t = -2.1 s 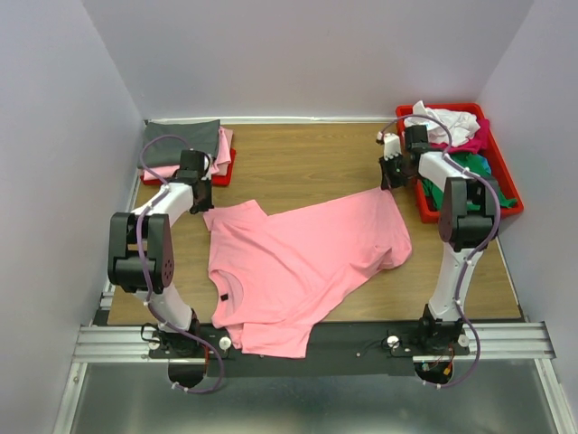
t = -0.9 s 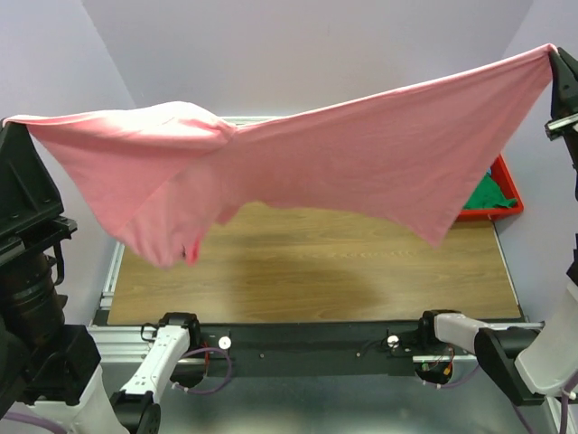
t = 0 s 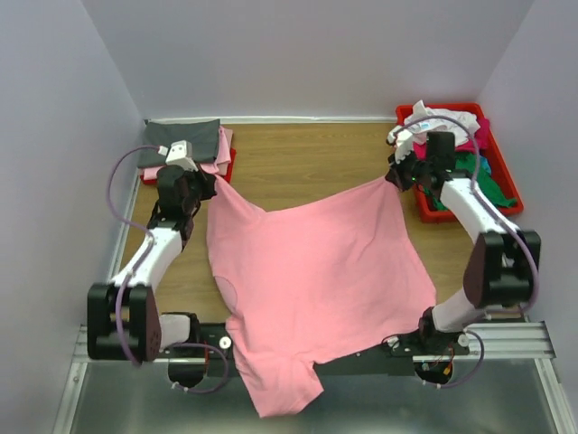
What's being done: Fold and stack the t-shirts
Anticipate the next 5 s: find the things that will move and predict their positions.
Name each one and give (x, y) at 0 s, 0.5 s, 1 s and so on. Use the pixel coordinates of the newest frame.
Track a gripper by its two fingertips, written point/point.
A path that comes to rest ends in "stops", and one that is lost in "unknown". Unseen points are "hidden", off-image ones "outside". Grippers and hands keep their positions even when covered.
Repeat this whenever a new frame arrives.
pink t-shirt: (311, 280) (307, 264) (305, 257) (306, 257) (306, 258) (308, 260) (310, 263) (312, 268) stops
robot's left gripper: (213, 175)/(213, 175) (219, 154)/(219, 154) (214, 144)/(214, 144) (216, 153)/(216, 153) (216, 166)/(216, 166) (220, 182)/(220, 182) (222, 194)/(222, 194) (224, 201)/(224, 201) (228, 209)/(228, 209) (228, 212)/(228, 212) (230, 216)/(230, 216)
robot's right gripper: (387, 176)/(387, 176) (378, 167)/(378, 167) (382, 164)/(382, 164) (388, 159)/(388, 159) (391, 171)/(391, 171) (393, 175)/(393, 175) (394, 175)/(394, 175) (398, 174)/(398, 174) (399, 174)/(399, 174) (399, 178)/(399, 178) (401, 181)/(401, 181)

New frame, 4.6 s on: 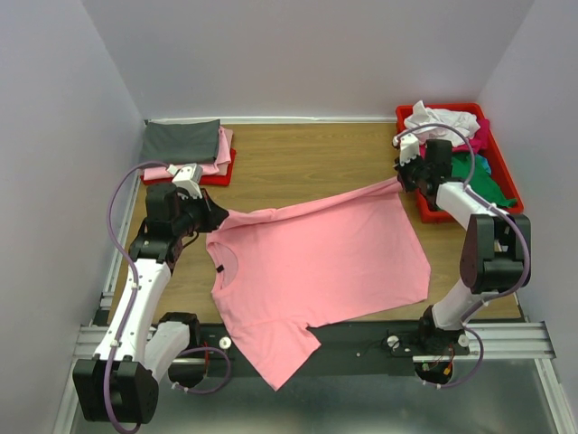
robot's left gripper: (228, 212)/(228, 212) (230, 216)/(230, 216) (232, 223)/(232, 223) (232, 224)/(232, 224) (231, 226)/(231, 226) (232, 233)/(232, 233) (235, 244)/(237, 244) (231, 231)/(245, 232) (257, 231)/(271, 230) (255, 235)/(268, 235) (264, 235)/(264, 235)
robot's right gripper: (399, 177)/(399, 177) (401, 182)/(401, 182) (403, 184)/(403, 184) (404, 189)/(404, 189) (404, 194)/(408, 190) (408, 189)/(418, 181) (405, 192)/(415, 184) (397, 202)/(406, 193) (382, 225)/(389, 216) stops

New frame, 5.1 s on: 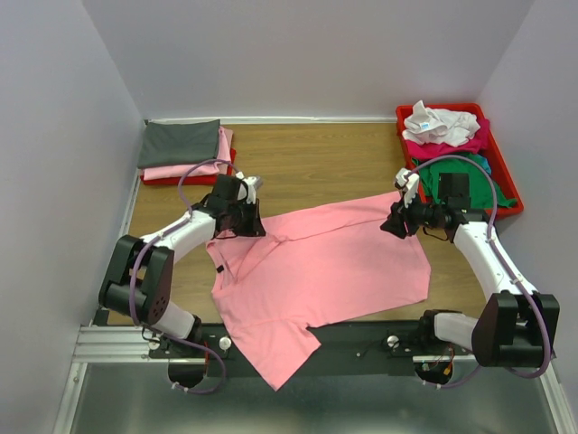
pink t-shirt: (312, 273) (312, 273) (312, 273) (312, 273) (312, 273) (309, 271) (305, 265) (304, 256) (307, 242) stops
robot's left gripper: (266, 234)/(266, 234) (283, 252)/(284, 252) (263, 226)/(282, 230) (211, 227)/(226, 218) (211, 233)/(220, 228) (204, 232)/(211, 228) (200, 229)/(206, 224) (200, 220)/(205, 215) (196, 203)/(209, 195) (241, 197)/(266, 199) (285, 347)/(297, 356)
robot's right gripper: (381, 227)/(388, 218) (381, 227)/(388, 218) (384, 226)/(392, 216) (386, 203)/(398, 197) (387, 205)/(399, 199) (386, 201)/(398, 196) (384, 198)/(394, 194) (388, 178)/(388, 178) (379, 161)/(391, 156) (368, 194)/(379, 166) (372, 229)/(383, 205)

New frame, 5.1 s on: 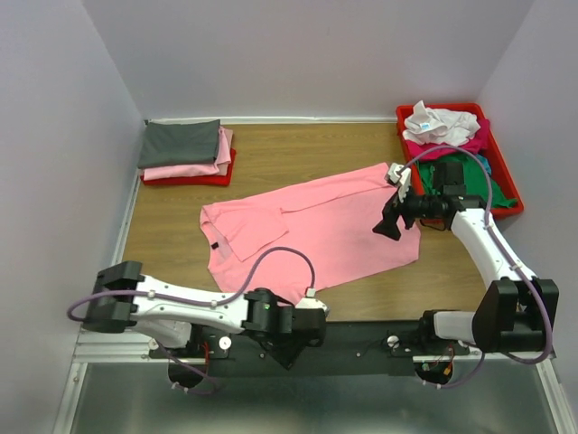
robot's left gripper: (280, 357)/(291, 365) (275, 342)/(283, 349) (278, 343)/(280, 345) (277, 336)/(277, 336) (290, 328)/(290, 328) (287, 323)/(287, 323) (283, 313)/(283, 313) (276, 287)/(276, 287) (274, 274)/(274, 274) stops
robot's right gripper: (373, 229)/(385, 206) (378, 228)/(391, 205) (378, 227)/(391, 205) (378, 228)/(391, 206) (401, 259)/(406, 234) (416, 267)/(415, 245) (413, 255)/(414, 243) (400, 232)/(401, 226) (409, 229)/(416, 214) (416, 266)/(428, 249) (416, 252)/(419, 249)

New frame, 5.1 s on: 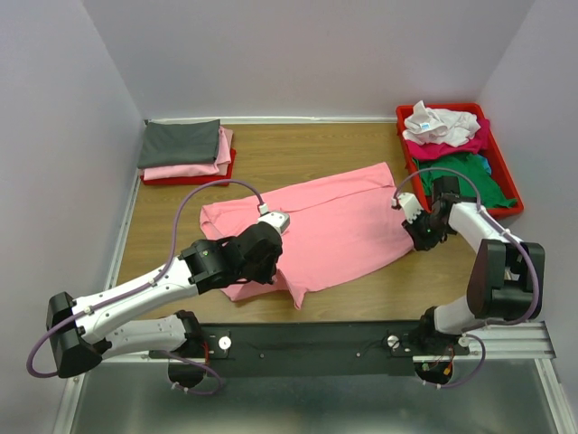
pink t-shirt: (308, 234) (307, 233) (307, 233) (307, 233) (307, 233) (307, 232) (309, 229) (309, 224) stops
robot's left gripper: (275, 270)/(275, 270) (275, 269)/(275, 269) (275, 269)/(275, 269) (275, 270)/(275, 270) (275, 270)/(275, 270) (271, 269)/(271, 269) (264, 262)/(264, 262) (256, 234)/(256, 234) (252, 242)/(252, 242) (250, 236)/(250, 236) (241, 230)/(241, 230)
robot's right gripper: (416, 249)/(418, 246) (391, 233)/(396, 227) (393, 224)/(401, 213) (389, 226)/(397, 214) (389, 224)/(393, 217) (409, 215)/(409, 215) (414, 222)/(414, 222) (411, 218)/(411, 218) (409, 213)/(409, 213) (407, 210)/(407, 210) (407, 206)/(407, 206)

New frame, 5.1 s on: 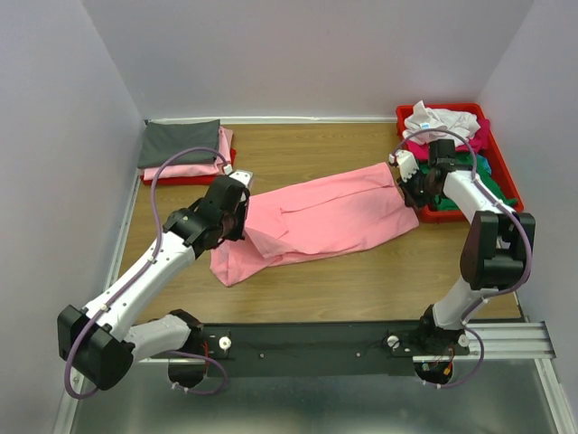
robot's left gripper: (239, 229)/(239, 229) (233, 226)/(233, 226) (231, 225)/(231, 225) (231, 225)/(231, 225) (230, 226)/(230, 226) (231, 227)/(231, 227) (229, 230)/(229, 230) (231, 231)/(231, 231) (236, 227)/(236, 227) (241, 224)/(241, 224) (240, 217)/(243, 217)
robot's right gripper: (406, 204)/(406, 204) (406, 199)/(406, 199) (408, 197)/(408, 197) (407, 198)/(407, 198) (405, 197)/(405, 197) (403, 193)/(403, 193) (403, 193)/(403, 193) (401, 195)/(403, 193) (387, 194)/(396, 182) (342, 224)/(343, 207) (339, 233)/(339, 216)

